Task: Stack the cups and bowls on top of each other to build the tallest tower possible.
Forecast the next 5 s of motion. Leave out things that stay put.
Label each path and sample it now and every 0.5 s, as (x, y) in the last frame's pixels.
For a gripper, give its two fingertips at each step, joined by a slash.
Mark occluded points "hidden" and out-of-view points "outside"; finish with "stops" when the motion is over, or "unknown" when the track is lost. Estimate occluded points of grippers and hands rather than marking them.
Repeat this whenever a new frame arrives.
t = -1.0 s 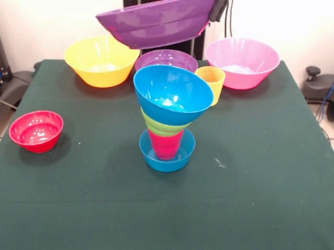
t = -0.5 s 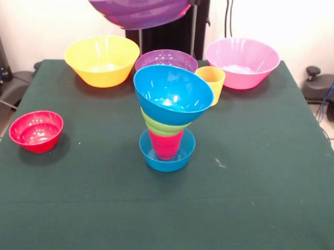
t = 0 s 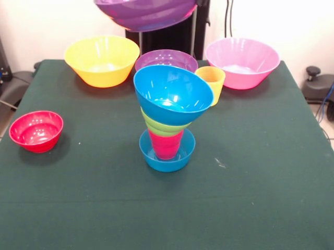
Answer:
large purple bowl: (147, 3) (176, 25) (185, 51) (185, 68) (186, 61) (178, 52) (169, 57) (168, 62) (173, 67) (182, 72) (190, 73)
gripper: (194, 2)/(194, 2) (221, 27)/(221, 27) (232, 59)/(232, 59) (227, 81)/(227, 81) (229, 75)/(229, 75) (219, 67)/(219, 67) (212, 71)/(212, 71) (209, 75)/(209, 75) (209, 77)/(209, 77) (221, 82)/(221, 82) (229, 81)/(229, 81)

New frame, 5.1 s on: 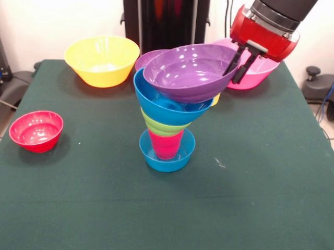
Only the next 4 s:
large purple bowl: (191, 73) (193, 76) (182, 75) (168, 70) (165, 73) (165, 75) (166, 77) (174, 84) (173, 84)
gripper: (232, 82)/(232, 82) (236, 84)/(236, 84) (222, 83)/(222, 83) (208, 79)/(208, 79) (206, 84)/(206, 84) (204, 87)/(204, 87) (205, 88)/(205, 88) (218, 96)/(199, 85) (229, 101)/(209, 91)

